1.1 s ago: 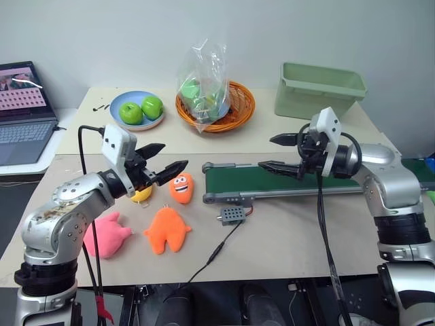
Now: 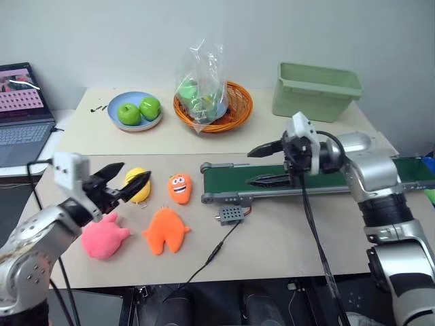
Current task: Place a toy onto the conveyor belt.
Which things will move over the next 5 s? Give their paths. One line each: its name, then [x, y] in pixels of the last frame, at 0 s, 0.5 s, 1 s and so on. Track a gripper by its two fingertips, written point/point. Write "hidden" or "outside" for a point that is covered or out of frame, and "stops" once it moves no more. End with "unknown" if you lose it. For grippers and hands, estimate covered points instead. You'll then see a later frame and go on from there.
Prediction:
pink plush toy: [104, 236] [104, 236] [104, 236] [105, 232] [101, 216] [133, 194] [175, 178] [212, 168] [229, 175] [246, 176] [282, 174]
left gripper: [124, 163]/[151, 171] [95, 202]/[110, 201] [75, 243]/[76, 236] [93, 231]/[94, 225] [91, 222]/[92, 217] [127, 199]/[126, 198] [174, 181]/[171, 185] [215, 168]/[211, 177] [230, 173]/[226, 184] [223, 162]/[224, 192] [195, 156]/[209, 182]
right gripper: [247, 156]/[246, 182] [243, 155]/[244, 182] [245, 156]/[247, 183] [253, 150]/[252, 178] [258, 148]/[256, 176] [260, 148]/[257, 176] [263, 148]/[259, 175] [267, 147]/[262, 175] [270, 145]/[264, 173] stops

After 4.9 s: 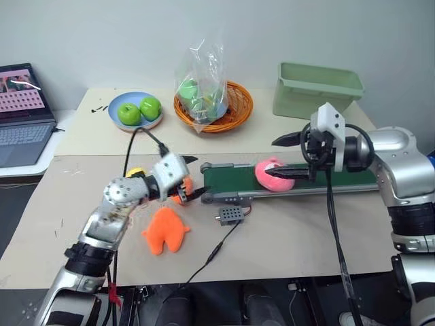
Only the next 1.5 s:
pink plush toy: [275, 175] [313, 172] [348, 171] [374, 169]
left gripper: [198, 158]/[210, 187] [188, 147]/[207, 168] [184, 143]/[204, 163] [181, 140]/[202, 158]

